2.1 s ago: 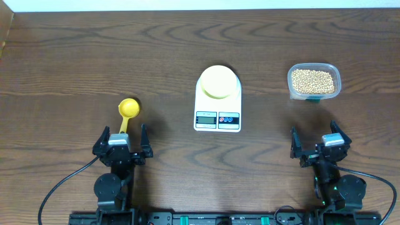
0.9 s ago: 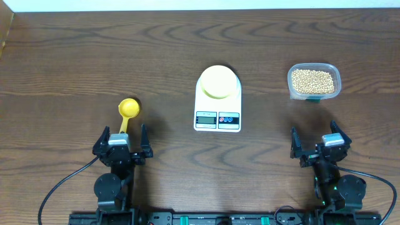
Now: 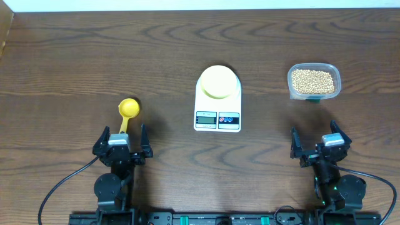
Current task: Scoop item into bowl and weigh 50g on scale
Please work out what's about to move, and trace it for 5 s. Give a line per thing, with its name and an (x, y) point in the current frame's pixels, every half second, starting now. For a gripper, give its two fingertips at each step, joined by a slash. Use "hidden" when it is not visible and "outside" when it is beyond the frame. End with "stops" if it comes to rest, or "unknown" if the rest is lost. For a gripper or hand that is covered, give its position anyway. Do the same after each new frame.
robot's left gripper: (110, 127)/(143, 126) (111, 128)/(144, 127) (105, 105)/(139, 104) (110, 88)/(141, 83) (102, 98)/(129, 93) (113, 105)/(127, 103) (117, 104)/(128, 104) (118, 102)/(126, 101) (119, 101)/(125, 101) (120, 104)/(125, 103) (118, 105)/(122, 102)

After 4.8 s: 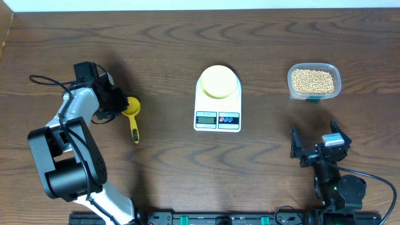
yellow measuring scoop: (132, 115) (131, 112) (130, 109) (126, 97) (127, 61) (136, 49) (142, 48) (150, 49) (157, 51) (163, 51) (170, 48)
robot's left gripper: (121, 106)/(125, 104) (117, 104)/(120, 102) (119, 104)/(120, 104) (116, 99)/(117, 99) (108, 51)/(109, 50) (125, 43)/(126, 42) (127, 48)/(127, 47) (135, 49)/(135, 48) (146, 53)/(147, 52) (149, 52)/(150, 51) (150, 51)/(150, 49)
robot's right gripper: (293, 128)/(328, 122) (293, 128)/(328, 122) (293, 128)/(328, 122) (293, 128)/(328, 122) (293, 128)/(328, 122) (293, 128)/(328, 122) (293, 128)/(328, 122) (293, 127)/(329, 121) (288, 128)/(323, 117) (275, 112)/(304, 90) (250, 60)/(260, 39)

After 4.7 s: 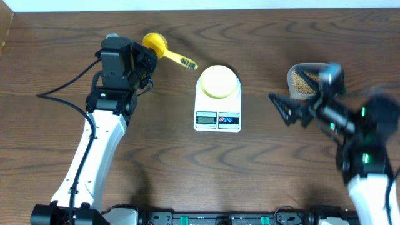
yellow measuring scoop: (165, 50) (174, 46) (189, 44) (203, 45) (207, 46) (210, 47) (213, 48) (222, 48) (235, 47) (252, 55) (263, 62)
robot's left gripper: (151, 51)/(152, 50) (153, 51)/(153, 50) (181, 47)/(181, 46) (191, 47)/(192, 46) (196, 48)/(196, 47) (201, 51)/(201, 50) (203, 51)/(203, 50) (202, 53)/(204, 49) (199, 57)/(207, 44) (169, 69)/(187, 62) (156, 80)/(182, 71)
robot's right gripper: (269, 89)/(291, 65) (234, 60)/(241, 41) (229, 53)/(236, 46) (214, 53)/(222, 48) (215, 52)/(220, 49) (215, 53)/(219, 51) (217, 52)/(218, 51) (220, 51)/(220, 51) (236, 49)/(236, 49) (258, 56)/(258, 56) (265, 64)/(265, 64)

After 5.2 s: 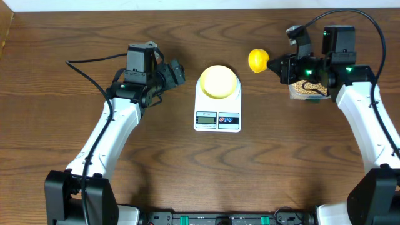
yellow measuring scoop: (266, 63) (270, 62) (275, 61) (278, 60) (280, 61) stops
robot's left gripper: (157, 77)/(182, 68) (161, 64)/(189, 66) (167, 63)/(192, 70) (200, 90)/(200, 90) (214, 114)/(215, 115) (218, 113)/(219, 113) (220, 116)/(220, 117) stops
robot's right gripper: (269, 64)/(269, 64) (280, 61)/(280, 61) (280, 62)/(280, 62) (281, 62)/(281, 62) (282, 62)/(282, 62) stops

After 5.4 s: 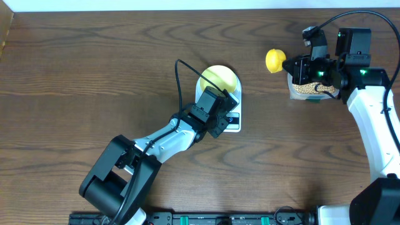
yellow measuring scoop: (282, 62) (282, 62) (283, 62) (283, 62) (283, 62) (283, 62) (283, 62) (284, 61) (285, 61) (290, 56) (296, 52)
robot's left gripper: (221, 115)/(222, 115) (224, 118)/(225, 118) (223, 118)/(224, 118) (223, 116)/(224, 117) (224, 116)/(224, 116) (223, 116)/(224, 117) (223, 109)/(224, 110) (221, 112)/(222, 113) (221, 112)/(222, 112) (189, 85)/(190, 86) (149, 80)/(150, 81)
robot's right gripper: (283, 64)/(283, 64) (284, 64)/(284, 64) (284, 64)/(284, 64) (284, 64)/(284, 64) (284, 64)/(284, 64) (284, 64)/(284, 64) (284, 64)/(284, 64) (285, 63)/(285, 63) (286, 63)/(286, 63) (289, 57)/(289, 57) (296, 53)/(296, 53)

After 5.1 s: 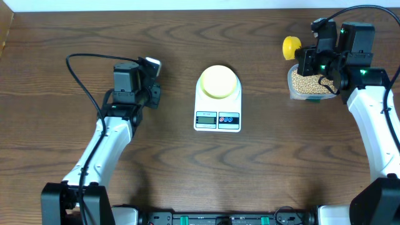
robot's left gripper: (151, 81)/(152, 81) (199, 98)/(200, 98) (218, 115)/(219, 116) (222, 121)/(223, 122) stops

